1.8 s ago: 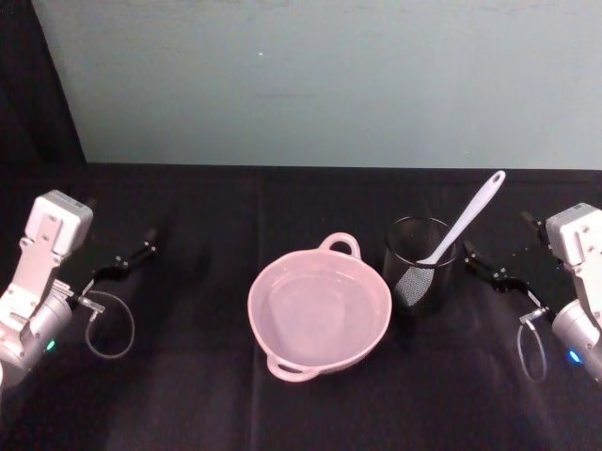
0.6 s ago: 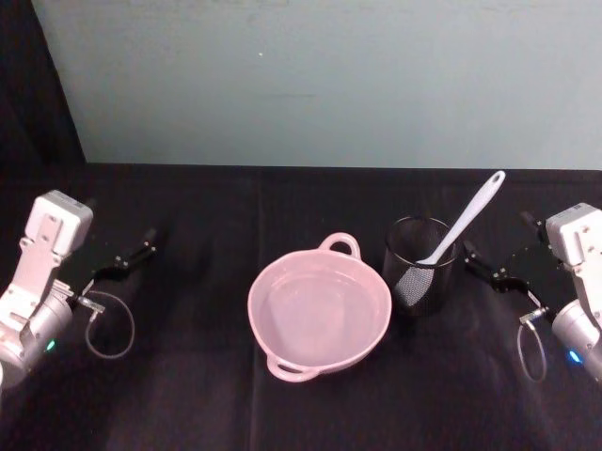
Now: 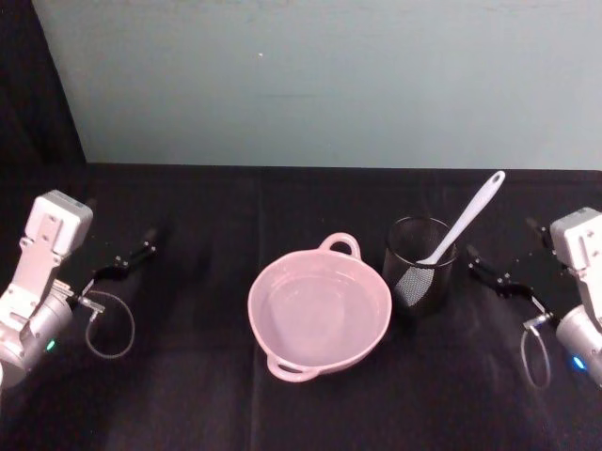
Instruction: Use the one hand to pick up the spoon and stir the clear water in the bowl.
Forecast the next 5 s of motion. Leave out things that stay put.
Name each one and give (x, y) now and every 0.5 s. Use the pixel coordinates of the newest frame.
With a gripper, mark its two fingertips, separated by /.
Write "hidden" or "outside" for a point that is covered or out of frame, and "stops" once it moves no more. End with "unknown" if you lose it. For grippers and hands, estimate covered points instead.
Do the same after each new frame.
white silicone spatula spoon: (449, 241) (449, 241) (449, 241) (449, 241) (449, 241) (449, 241) (449, 241) (447, 240) (451, 233) (458, 218) (453, 183)
robot's right gripper: (473, 253)/(527, 226) (491, 252)/(547, 231) (485, 232)/(530, 229) (473, 210)/(507, 220) (458, 198)/(490, 210) (456, 196)/(489, 207) (460, 196)/(484, 205) (470, 201)/(478, 203) (472, 202)/(477, 204) (486, 178)/(492, 178) (476, 140)/(484, 138)

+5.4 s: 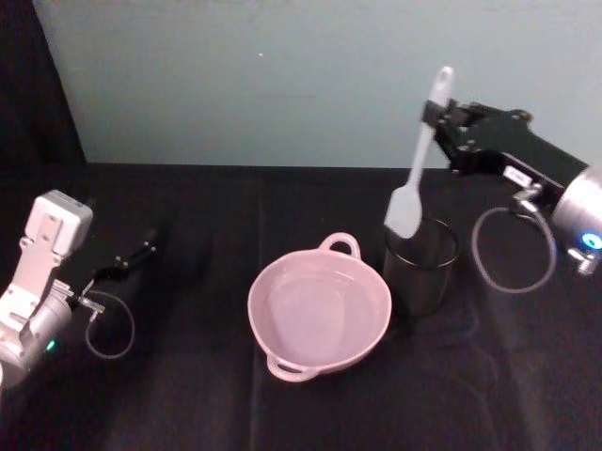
white silicone spatula spoon: (419, 157) (379, 191) (339, 224) (315, 246) (316, 250) (321, 251) (321, 256) (298, 262) (305, 241) (343, 232) (354, 249)
robot's right gripper: (429, 115)/(436, 111) (339, 152)/(346, 147) (317, 194)/(324, 188) (314, 218)/(321, 212) (315, 220)/(322, 214) (315, 218)/(321, 212) (321, 229)/(327, 222) (287, 241)/(293, 234) (298, 210)/(305, 204) (347, 198)/(353, 193) (360, 219)/(367, 213)

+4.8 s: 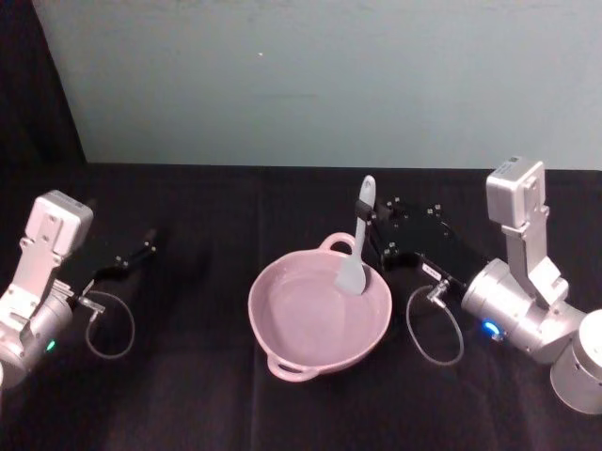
white silicone spatula spoon: (358, 240) (339, 261) (297, 266) (305, 241) (351, 238) (335, 264) (291, 267) (312, 239) (344, 235) (356, 250) (319, 277)
robot's right gripper: (360, 209)/(367, 204) (339, 239)/(346, 233) (287, 239)/(294, 233) (299, 209)/(306, 204) (348, 202)/(355, 198) (334, 235)/(340, 229) (288, 236)/(294, 230) (300, 206)/(306, 201) (351, 198)/(358, 193) (363, 221)/(370, 216) (316, 256)/(323, 250)

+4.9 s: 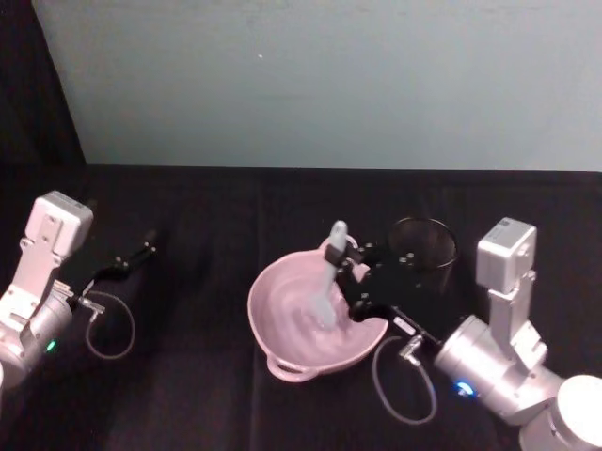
white silicone spatula spoon: (329, 278) (280, 272) (321, 250) (342, 251) (340, 268) (303, 274) (300, 257) (324, 246) (348, 252) (365, 265) (359, 285)
robot's right gripper: (330, 253)/(337, 248) (274, 244)/(281, 238) (299, 210)/(305, 205) (355, 213)/(362, 208) (337, 240)/(344, 234) (282, 249)/(289, 243) (277, 220)/(284, 215) (304, 205)/(310, 201) (336, 215)/(343, 210) (363, 231)/(370, 225) (366, 255)/(373, 250)

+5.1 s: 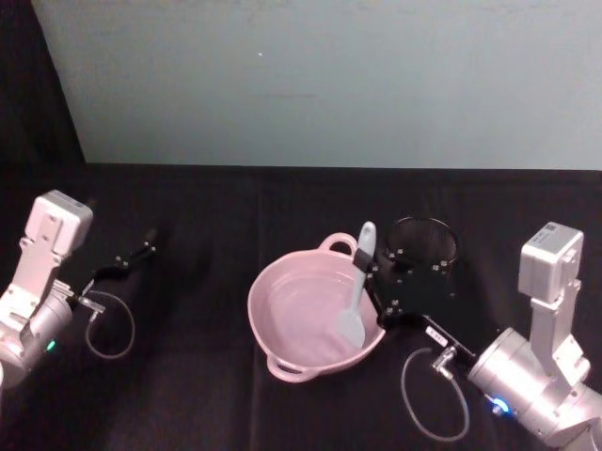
white silicone spatula spoon: (357, 289) (302, 287) (322, 264) (343, 242) (343, 263) (302, 278) (299, 261) (326, 251) (339, 253) (358, 231) (392, 192)
robot's right gripper: (359, 259)/(366, 253) (303, 256)/(310, 251) (296, 219)/(302, 214) (339, 203)/(346, 198) (347, 231)/(354, 226) (299, 251)/(306, 245) (278, 229)/(285, 224) (327, 212)/(334, 208) (338, 232)/(345, 228) (354, 200)/(361, 195) (399, 154)/(407, 150)

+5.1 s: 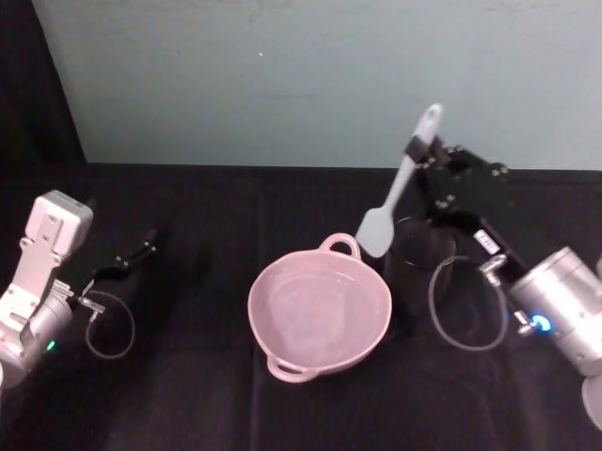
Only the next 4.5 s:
white silicone spatula spoon: (399, 184) (448, 183) (448, 188) (439, 210) (438, 231) (439, 238) (440, 239) (442, 240) (445, 241) (449, 244)
robot's right gripper: (415, 147)/(423, 143) (477, 143)/(484, 140) (471, 146)/(478, 145) (462, 171)/(468, 170) (459, 191)/(465, 191) (459, 201)/(465, 201) (458, 204)/(464, 204) (450, 201)/(469, 202) (440, 201)/(479, 202) (438, 205)/(484, 202)

